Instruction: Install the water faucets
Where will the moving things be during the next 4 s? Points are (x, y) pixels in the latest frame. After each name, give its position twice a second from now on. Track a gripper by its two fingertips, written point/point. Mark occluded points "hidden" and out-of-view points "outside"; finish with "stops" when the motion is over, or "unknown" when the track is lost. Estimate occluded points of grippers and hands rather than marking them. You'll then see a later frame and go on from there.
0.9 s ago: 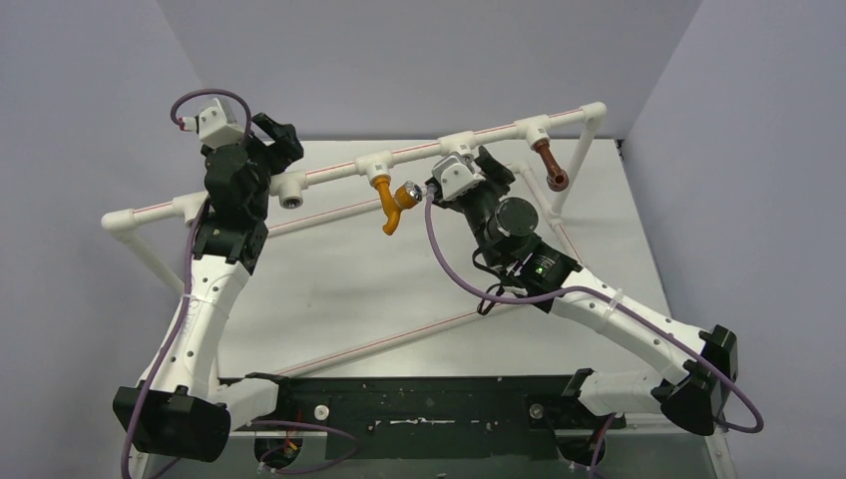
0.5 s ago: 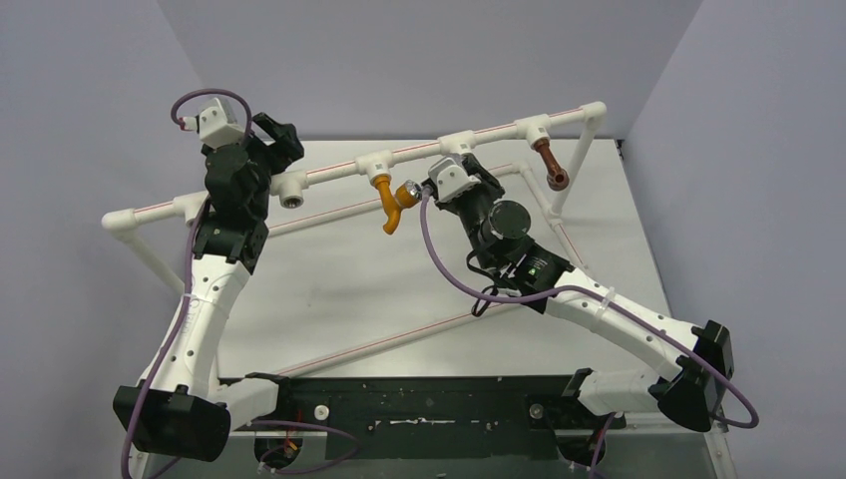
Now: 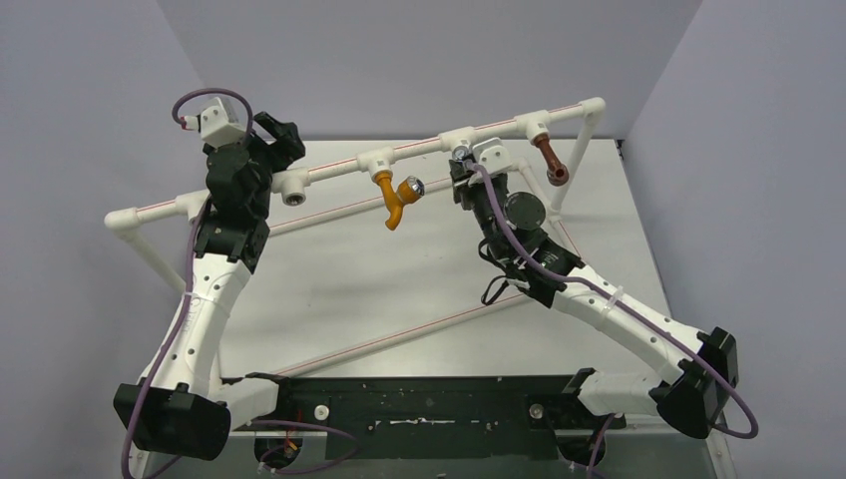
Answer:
robot's left gripper: (260, 141)/(292, 125) (261, 141)/(292, 125) (260, 142)/(292, 126) (259, 142)/(291, 126) (264, 139)/(299, 125) (267, 108)/(307, 105) (284, 131)/(322, 145) (317, 162)/(353, 183) (314, 171)/(351, 193)
robot's right gripper: (456, 158)/(472, 151) (455, 160)/(473, 153) (462, 172)/(511, 155) (498, 194)/(550, 175) (525, 228)/(576, 226) (527, 244)/(574, 245) (532, 245)/(577, 249) (557, 260)/(599, 267) (541, 246)/(580, 246)

